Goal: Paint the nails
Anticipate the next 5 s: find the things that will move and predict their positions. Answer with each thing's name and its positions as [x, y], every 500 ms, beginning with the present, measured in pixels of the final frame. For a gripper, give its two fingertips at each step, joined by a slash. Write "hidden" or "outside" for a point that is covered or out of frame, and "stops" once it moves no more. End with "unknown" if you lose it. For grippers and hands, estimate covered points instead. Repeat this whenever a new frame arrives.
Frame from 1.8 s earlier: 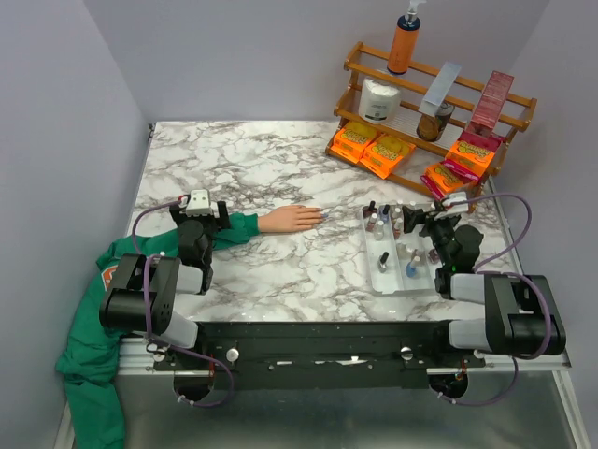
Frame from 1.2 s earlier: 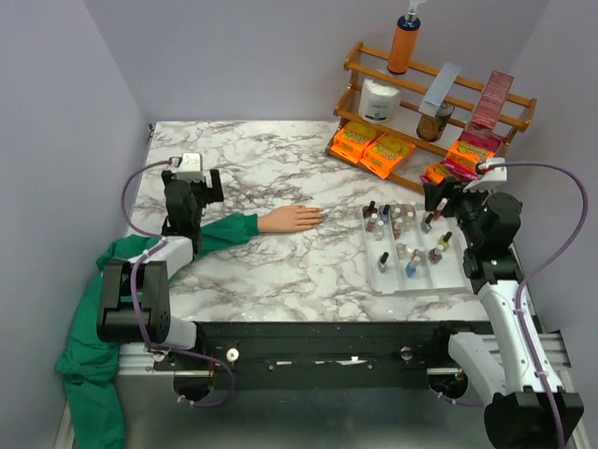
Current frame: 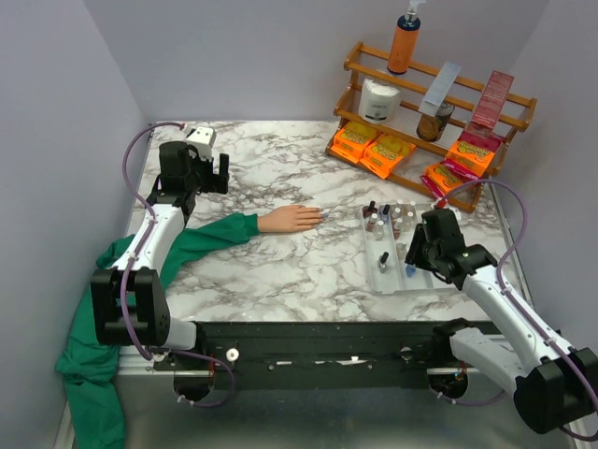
blue nail polish bottle: [411, 268] [409, 268] [408, 268] [406, 268] [404, 266] hidden hidden hidden hidden hidden [393, 235]
robot's left gripper: [198, 170]/[227, 176] [197, 170]/[227, 176] [201, 171]/[229, 178] [222, 178]/[245, 188] [227, 180]/[249, 192] [226, 180]/[248, 192] [226, 180]/[248, 192] [226, 180]/[248, 192] [226, 180]/[248, 192] [228, 180]/[249, 192] [258, 183]/[274, 199]
robot's right gripper: [409, 256]/[423, 260] [409, 257]/[420, 260] [413, 259]/[417, 260] [412, 255]/[416, 257] [409, 257]/[413, 258] [404, 258]/[414, 260] [404, 261]/[415, 264] [403, 261]/[413, 263] [405, 260]/[411, 262] [407, 252]/[412, 253] [396, 241]/[402, 241]

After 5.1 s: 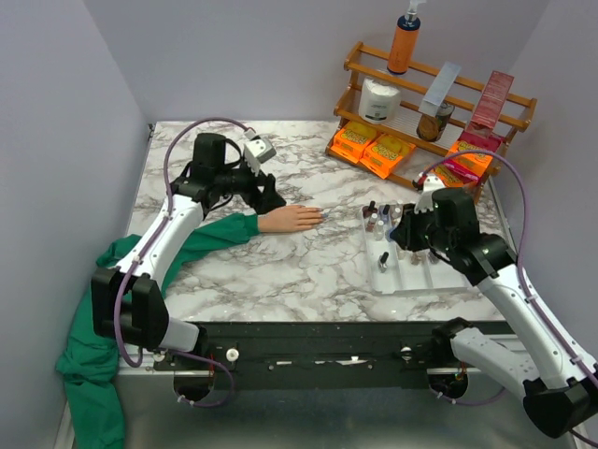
blue nail polish bottle: [393, 235] [345, 214] [323, 215] [317, 217] [317, 216] [316, 213] [315, 209] [313, 205] [313, 211] [311, 220] [309, 224]
white brush cap: hidden [348, 205] [332, 208] [327, 209] [326, 209] [325, 205] [323, 200] [322, 196] [320, 200] [320, 207] [321, 208]
robot's left gripper: [272, 183]/[286, 202] [320, 198]/[323, 226] [321, 212]/[321, 237] [323, 222]/[323, 232] [323, 225]/[323, 231] [319, 213]/[321, 220] [315, 211]/[318, 217] [316, 209]/[318, 216] [316, 217]/[318, 224] [316, 225]/[317, 232] [314, 230]/[314, 237]
robot's right gripper: [392, 234]/[398, 233] [348, 212]/[352, 208] [327, 217]/[330, 212] [319, 221]/[321, 215] [316, 225]/[321, 212] [316, 212]/[331, 190] [318, 188]/[328, 183] [318, 191]/[325, 188] [317, 199]/[318, 197] [316, 211]/[317, 208] [316, 213]/[317, 210]

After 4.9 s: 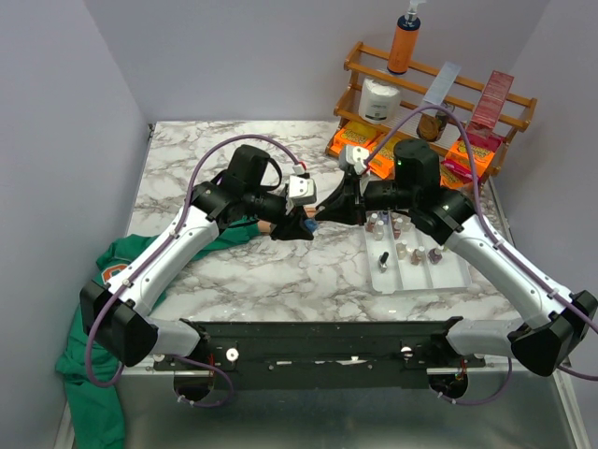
blue nail polish bottle: [309, 224] [309, 224] [310, 224] [311, 222] [313, 221] [325, 225] [337, 228] [346, 236] [349, 250] [350, 255] [350, 258]
white brush cap: [320, 209] [321, 206] [328, 197] [327, 199] [330, 199] [346, 194] [361, 189] [371, 188] [375, 192] stops
robot's left gripper: [314, 230]/[314, 237] [315, 229]/[315, 236] [315, 229]/[315, 236] [315, 228]/[315, 235] [316, 226]/[316, 233] [315, 226]/[316, 233] [326, 229]/[329, 234] [351, 242]/[354, 248] [351, 256]/[354, 262] stops
robot's right gripper: [316, 214]/[316, 210] [318, 209]/[318, 206] [324, 200]/[325, 197] [325, 200]/[326, 197] [322, 206]/[323, 202] [331, 192]/[332, 189] [365, 178]/[367, 176] [376, 186]/[379, 184] [379, 187]/[382, 186] stops

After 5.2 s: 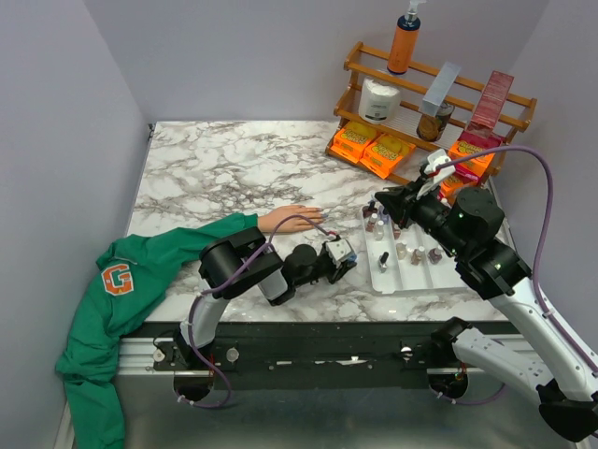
white brush cap: [377, 195] [376, 195] [372, 195] [369, 192] [365, 192] [360, 194] [354, 197] [351, 197] [349, 198] [344, 199] [332, 203]
robot's left gripper: [352, 256]/[356, 263] [348, 256]/[356, 269] [338, 257]/[345, 278] [315, 245]/[321, 260] [262, 216]/[271, 243] [236, 207]/[242, 234] [245, 211]/[248, 235] [254, 209]/[257, 233] [257, 219]/[260, 232] [257, 227]/[258, 232] [251, 222]/[253, 229]
robot's right gripper: [379, 191]/[382, 189] [379, 191]/[382, 189] [374, 192]/[377, 191] [370, 188]/[373, 187] [367, 186]/[370, 184] [362, 191]/[365, 189] [354, 193]/[356, 192] [351, 194]/[354, 192] [351, 194]/[353, 192] [353, 198]/[355, 197] [333, 202]/[335, 202]

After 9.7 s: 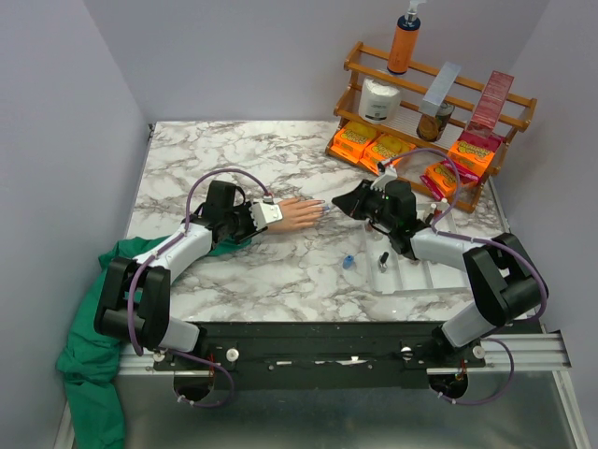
robot's right gripper: [335, 199]/[337, 199] [334, 201]/[336, 201] [335, 200]/[336, 201] [336, 202]/[338, 202] [339, 200]/[341, 200] [345, 200]/[347, 201] [349, 197]/[351, 198] [337, 199]/[339, 199] stops

